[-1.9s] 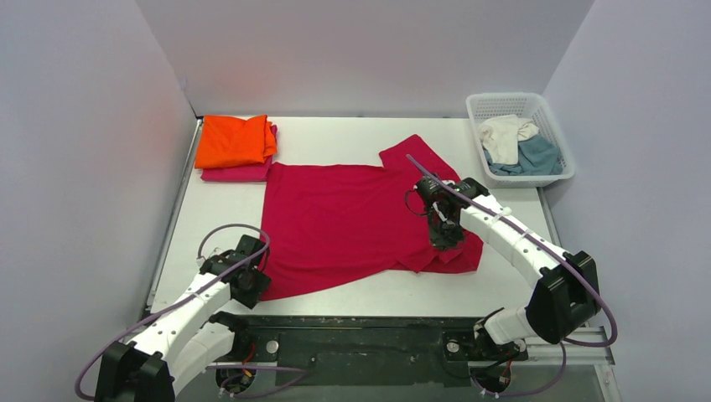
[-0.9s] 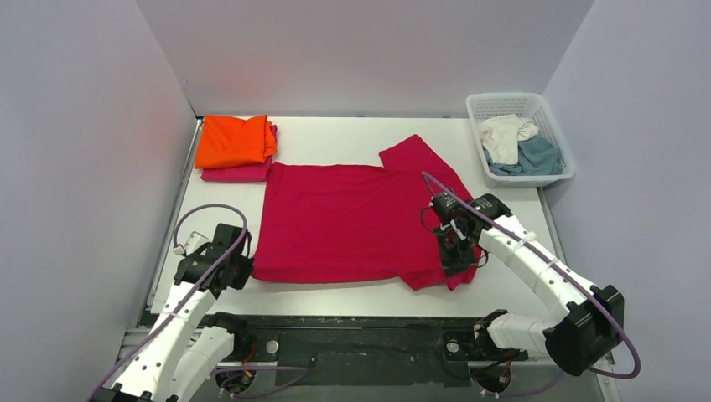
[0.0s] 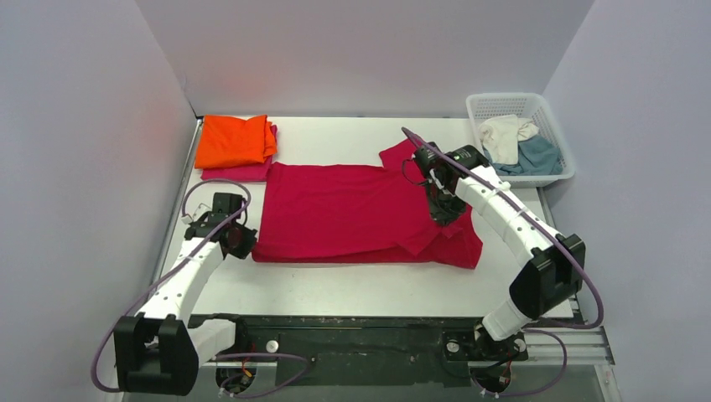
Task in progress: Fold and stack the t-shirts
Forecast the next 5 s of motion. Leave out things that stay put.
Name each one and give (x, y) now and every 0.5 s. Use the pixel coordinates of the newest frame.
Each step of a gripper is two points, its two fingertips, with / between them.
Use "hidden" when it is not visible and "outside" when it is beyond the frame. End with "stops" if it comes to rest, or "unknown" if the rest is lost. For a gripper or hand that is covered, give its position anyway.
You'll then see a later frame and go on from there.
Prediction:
red t-shirt: (366, 211) (367, 208) (367, 208) (367, 208) (367, 208) (367, 208) (368, 210) (366, 237) (365, 245) (365, 251) (364, 254)
robot's left gripper: (252, 246)/(252, 246) (255, 236)/(255, 236) (234, 198)/(249, 174) (272, 225)/(293, 207) (274, 236)/(296, 219) (279, 225)/(302, 209) (291, 228)/(314, 213) (281, 262)/(303, 246) (277, 275)/(298, 258) (267, 231)/(290, 213) (248, 203)/(264, 189)
robot's right gripper: (441, 222)/(441, 222) (435, 199)/(435, 199) (416, 173)/(443, 172) (400, 211)/(425, 218) (383, 190)/(405, 197) (404, 190)/(427, 199) (429, 226)/(451, 237) (437, 260)/(460, 273) (437, 274)/(459, 288) (437, 220)/(465, 233) (417, 160)/(445, 165)

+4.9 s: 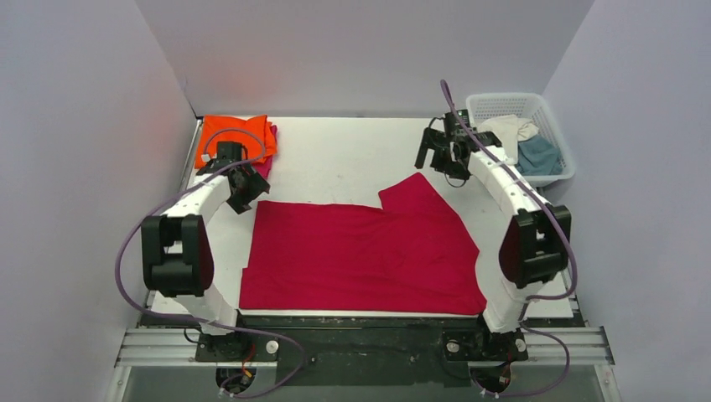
red t-shirt: (364, 254) (364, 254) (364, 254) (364, 254) (364, 254) (364, 254) (364, 262) (362, 274) stops
robot's left gripper: (248, 207)/(266, 192) (252, 206)/(265, 196) (257, 206)/(258, 205) (259, 206)/(259, 206) (261, 206)/(261, 206) (263, 202)/(263, 202) (257, 228)/(257, 228) (247, 247)/(247, 247) (244, 250)/(244, 250) (231, 276)/(252, 257) (257, 249)/(279, 229)
robot's right gripper: (420, 166)/(448, 172) (417, 159)/(444, 162) (414, 161)/(439, 162) (409, 174)/(428, 175) (420, 178)/(421, 178) (424, 178)/(424, 178) (429, 212)/(429, 212) (444, 239)/(444, 239) (444, 247)/(444, 247) (439, 281)/(453, 281) (415, 250)/(443, 253)

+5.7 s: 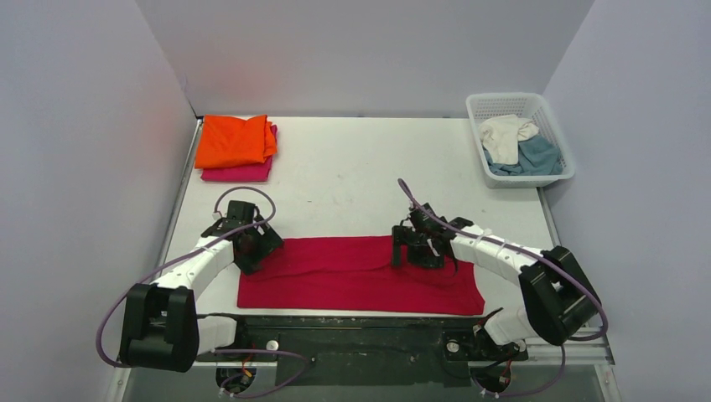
red t-shirt: (361, 274) (357, 275) (357, 275) (362, 256) (369, 234) (363, 218) stops
robot's left gripper: (259, 267)/(281, 247) (251, 269)/(274, 249) (272, 256)/(297, 240) (293, 270)/(319, 259) (343, 281)/(370, 276) (353, 272)/(381, 266) (315, 261)/(344, 256) (300, 292)/(323, 286) (315, 296)/(323, 294) (321, 294)/(321, 294) (317, 305)/(317, 305)
robot's right gripper: (392, 266)/(417, 266) (392, 295)/(418, 289) (413, 272)/(441, 285) (426, 237)/(451, 252) (385, 149)/(405, 160) (365, 119)/(381, 134) (388, 110)/(414, 121) (387, 261)/(414, 264) (373, 292)/(392, 296) (372, 303)/(383, 305) (383, 308)/(383, 308)

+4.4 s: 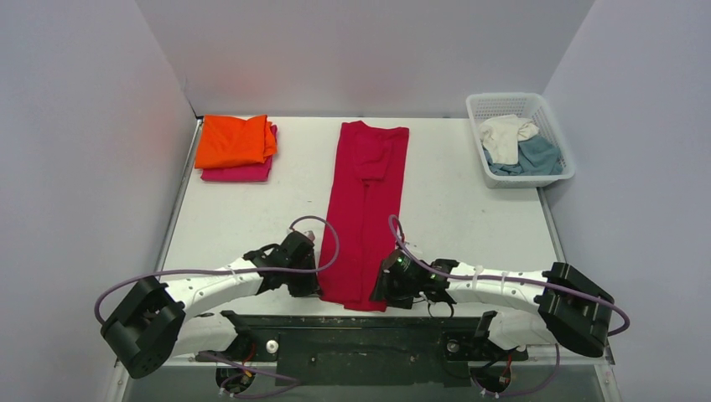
red t-shirt: (363, 218) (362, 220) (363, 209) (363, 197) stops
robot's left gripper: (321, 293)/(321, 293) (318, 300)/(318, 300) (322, 302)/(322, 302) (333, 231)/(333, 231) (337, 191)/(337, 191) (335, 188)/(335, 188) (325, 192)/(342, 187) (297, 185)/(320, 175) (309, 244)/(332, 235) (321, 235)/(328, 232) (326, 235)/(326, 235)
robot's right gripper: (371, 300)/(383, 303) (382, 307)/(382, 307) (384, 300)/(384, 300) (388, 237)/(388, 237) (391, 203)/(391, 203) (391, 198)/(391, 198) (389, 191)/(393, 193) (390, 183)/(413, 194) (379, 239)/(403, 248) (384, 238)/(396, 245) (390, 246)/(390, 246)

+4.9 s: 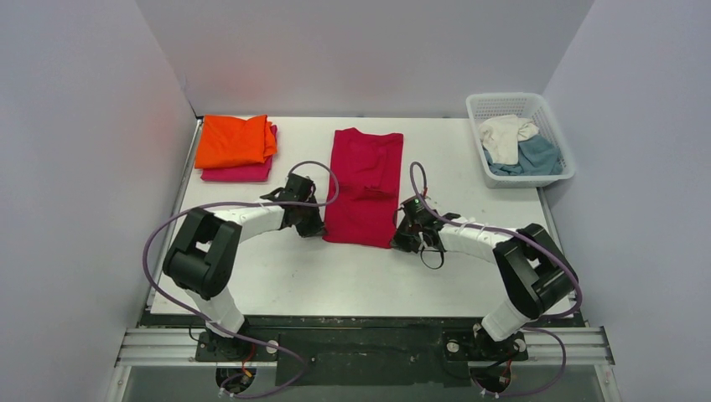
red t-shirt: (363, 189) (359, 223) (355, 232) (358, 223) (356, 218) (351, 220) (351, 221) (352, 220) (353, 216) (351, 212) (350, 211)
robot's left gripper: (326, 233)/(326, 233) (320, 275)/(320, 275) (314, 273)/(314, 273) (315, 220)/(315, 220) (314, 199)/(314, 199) (305, 217)/(305, 217) (310, 205)/(310, 205) (317, 188)/(317, 188) (322, 185)/(322, 185) (312, 185)/(323, 178) (318, 173)/(339, 162)
robot's right gripper: (390, 245)/(390, 245) (394, 283)/(394, 283) (393, 280)/(393, 280) (402, 224)/(402, 224) (396, 210)/(396, 210) (394, 225)/(394, 225) (396, 215)/(396, 215) (401, 198)/(401, 198) (399, 191)/(399, 191) (397, 181)/(402, 186) (372, 180)/(392, 191)

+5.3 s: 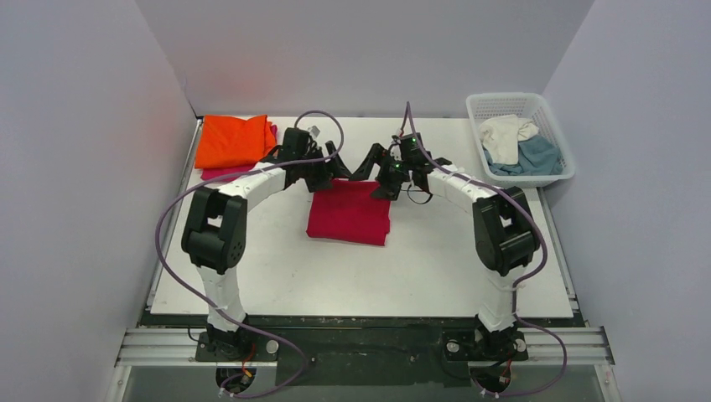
red t-shirt: (350, 211) (350, 211) (350, 211) (350, 211) (329, 193) (305, 171) (270, 137) (252, 123) (244, 130) (236, 130) (235, 133)
robot's left gripper: (331, 184)/(351, 174) (330, 183)/(351, 172) (321, 183)/(343, 173) (299, 191)/(323, 184) (321, 205)/(323, 205) (305, 175)/(305, 175) (257, 102)/(257, 102) (232, 89)/(232, 89) (215, 115)/(215, 115) (195, 117)/(206, 117) (174, 111)/(201, 101)
robot's right gripper: (352, 180)/(369, 192) (358, 189)/(374, 201) (365, 187)/(384, 197) (395, 195)/(420, 205) (423, 210)/(451, 221) (434, 216)/(463, 226) (435, 222)/(463, 230) (434, 220)/(462, 228) (433, 219)/(460, 227) (425, 216)/(452, 223) (433, 202)/(462, 213)

